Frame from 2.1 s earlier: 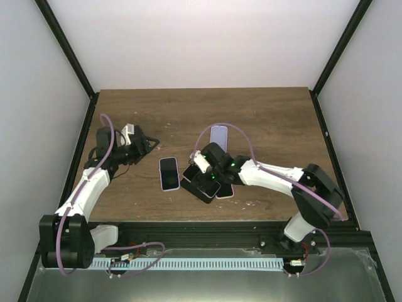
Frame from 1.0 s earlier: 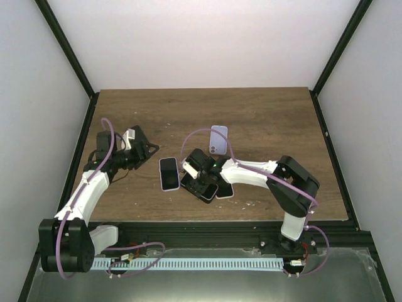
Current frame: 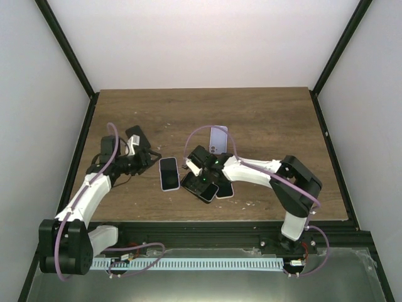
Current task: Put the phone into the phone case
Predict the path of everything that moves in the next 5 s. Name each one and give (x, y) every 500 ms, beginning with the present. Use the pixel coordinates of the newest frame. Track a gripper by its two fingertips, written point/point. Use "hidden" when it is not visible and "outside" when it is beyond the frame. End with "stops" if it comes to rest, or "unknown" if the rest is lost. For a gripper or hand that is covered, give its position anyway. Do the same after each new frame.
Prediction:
silver-edged black phone: (200, 186) (198, 190) (196, 193) (195, 194) (195, 194) (195, 194) (195, 194) (194, 194) (192, 195) (191, 188) (189, 182)
black phone case: (198, 188) (197, 191) (196, 193) (195, 194) (195, 194) (195, 194) (195, 194) (194, 195) (192, 195) (191, 188) (189, 182)
robot's left gripper: (155, 161)/(161, 156) (165, 173)/(169, 169) (171, 183)/(174, 180) (179, 189)/(182, 187) (180, 192)/(184, 189) (185, 194)/(188, 191) (186, 195)/(189, 193) (186, 195)/(188, 193) (184, 195)/(188, 193) (184, 195)/(187, 193) (175, 176)/(183, 171)
robot's right gripper: (191, 188)/(203, 175) (192, 189)/(204, 178) (190, 188)/(201, 183) (194, 190)/(205, 187) (201, 196)/(206, 195) (201, 196)/(204, 196) (196, 194)/(207, 193) (191, 192)/(203, 191) (187, 193)/(195, 195) (191, 194)/(193, 195) (191, 188)/(193, 188)

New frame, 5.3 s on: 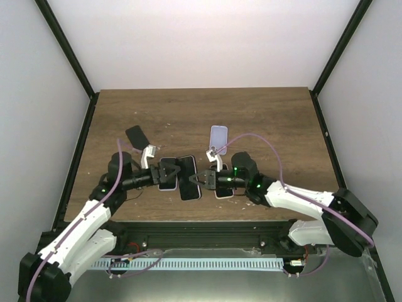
silver-edged black phone: (188, 178) (187, 177) (187, 179) (186, 178) (186, 173) (185, 168) (186, 165) (187, 162) (188, 155) (188, 155) (205, 158)
black phone case: (188, 178) (187, 178) (187, 179) (186, 179) (186, 174) (185, 169) (186, 165) (187, 162) (188, 155) (188, 155) (205, 158)
robot's left gripper: (173, 171)/(180, 169) (182, 173)/(183, 173) (183, 176)/(183, 176) (182, 178)/(182, 178) (180, 167)/(181, 167) (181, 165)/(181, 165) (181, 164)/(181, 164) (181, 165)/(181, 164) (181, 169)/(181, 168) (181, 171)/(182, 171) (179, 172)/(184, 169)
robot's right gripper: (190, 178)/(191, 177) (189, 175)/(190, 174) (191, 167)/(193, 166) (191, 162)/(192, 162) (193, 180)/(197, 179) (196, 185)/(196, 185) (196, 183)/(196, 183) (196, 178)/(196, 179) (194, 170)/(195, 170) (194, 170)/(195, 170) (200, 170)/(202, 170)

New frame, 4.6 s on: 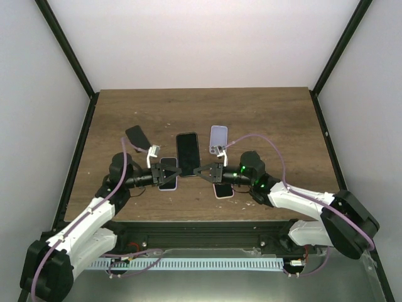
silver-edged black phone: (188, 155) (209, 159) (230, 162) (242, 166) (243, 168) stops
black phone case: (188, 155) (209, 159) (230, 162) (242, 166) (243, 168) stops
robot's left gripper: (181, 172)/(182, 171) (177, 171)/(185, 167) (167, 168)/(181, 165) (143, 161)/(164, 155) (127, 142)/(146, 134) (127, 140)/(143, 133) (129, 140)/(144, 132) (130, 138)/(143, 132) (129, 138)/(144, 132) (131, 137)/(148, 132) (133, 137)/(147, 133)
robot's right gripper: (194, 170)/(195, 171) (207, 167)/(209, 167) (241, 167)/(242, 168) (242, 177)/(245, 179) (241, 171)/(254, 178) (241, 155)/(257, 163) (240, 155)/(256, 162) (234, 151)/(250, 158) (227, 140)/(243, 145) (225, 140)/(241, 144) (221, 138)/(230, 139)

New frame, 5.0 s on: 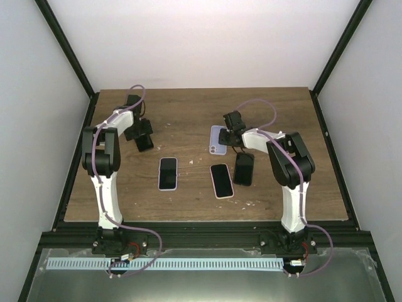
small black phone: (142, 138) (149, 139) (156, 140) (167, 148) (179, 152) (189, 156) (194, 158) stops
lavender phone case: (218, 140) (205, 145) (191, 150) (196, 155) (196, 159) stops
robot's left gripper: (133, 137)/(147, 133) (136, 144)/(151, 139) (148, 137)/(162, 133) (160, 144)/(173, 140) (172, 148)/(185, 144) (184, 155)/(198, 152) (187, 153)/(200, 150) (188, 154)/(201, 151) (187, 154)/(202, 151) (184, 146)/(194, 143) (182, 155)/(190, 152)
robot's right gripper: (221, 138)/(228, 139) (203, 149)/(206, 149) (197, 157)/(199, 157) (204, 163)/(205, 163) (200, 175)/(207, 174) (206, 172)/(223, 173) (207, 171)/(225, 171) (207, 170)/(225, 171) (207, 169)/(224, 170) (207, 160)/(218, 161) (204, 159)/(209, 159)

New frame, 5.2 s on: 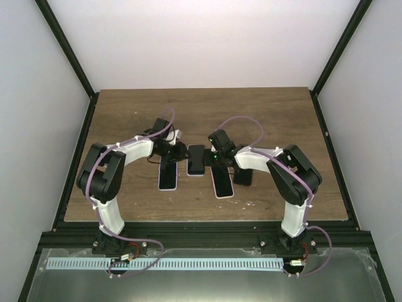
small black phone: (196, 159) (195, 159) (195, 160) (196, 160) (194, 160) (190, 160) (187, 160) (186, 159) (186, 160) (187, 159) (192, 155)
lavender phone case: (195, 160) (195, 160) (195, 161) (196, 161) (194, 161) (190, 161) (187, 161) (186, 160) (186, 160) (187, 160) (192, 156)
robot's left gripper: (183, 158)/(190, 156) (187, 162)/(190, 160) (187, 161)/(189, 161) (186, 162)/(190, 160) (186, 162)/(189, 161) (182, 163)/(188, 161) (179, 162)/(182, 161) (178, 162)/(182, 161) (179, 162)/(182, 161) (178, 162)/(183, 160) (178, 150)/(186, 146)
robot's right gripper: (203, 159)/(207, 160) (201, 158)/(203, 159) (199, 157)/(203, 158) (200, 158)/(209, 159) (194, 157)/(203, 160) (191, 155)/(199, 159) (188, 153)/(195, 158) (188, 153)/(193, 158) (186, 157)/(190, 161) (189, 160)/(190, 161) (195, 157)/(196, 158)

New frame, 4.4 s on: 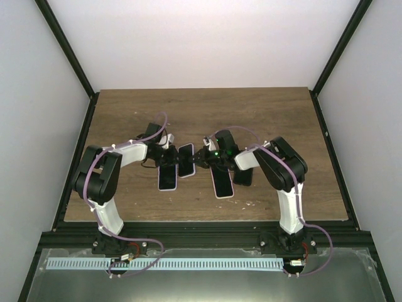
small black phone: (186, 160) (191, 156) (193, 152) (192, 147) (193, 149) (193, 146) (194, 145) (192, 151) (192, 154) (192, 153) (194, 159)
lavender phone case: (186, 160) (191, 156) (193, 152) (192, 147) (193, 149) (193, 146) (194, 146) (192, 151) (192, 154) (192, 153) (194, 160)
robot's left gripper: (178, 162)/(182, 160) (178, 152)/(186, 148) (182, 161)/(186, 156) (186, 160)/(187, 157) (187, 158)/(187, 157) (187, 160)/(188, 157) (189, 161)/(189, 161) (186, 161)/(187, 157) (187, 156)/(188, 156) (188, 154)/(188, 153) (183, 157)/(186, 154)
robot's right gripper: (189, 160)/(190, 161) (193, 158)/(195, 159) (198, 152)/(199, 153) (198, 147)/(198, 148) (198, 147)/(199, 151) (198, 147)/(199, 149) (198, 145)/(199, 149) (198, 154)/(198, 156) (195, 158)/(196, 161) (199, 168)/(199, 169) (201, 172)/(201, 173)

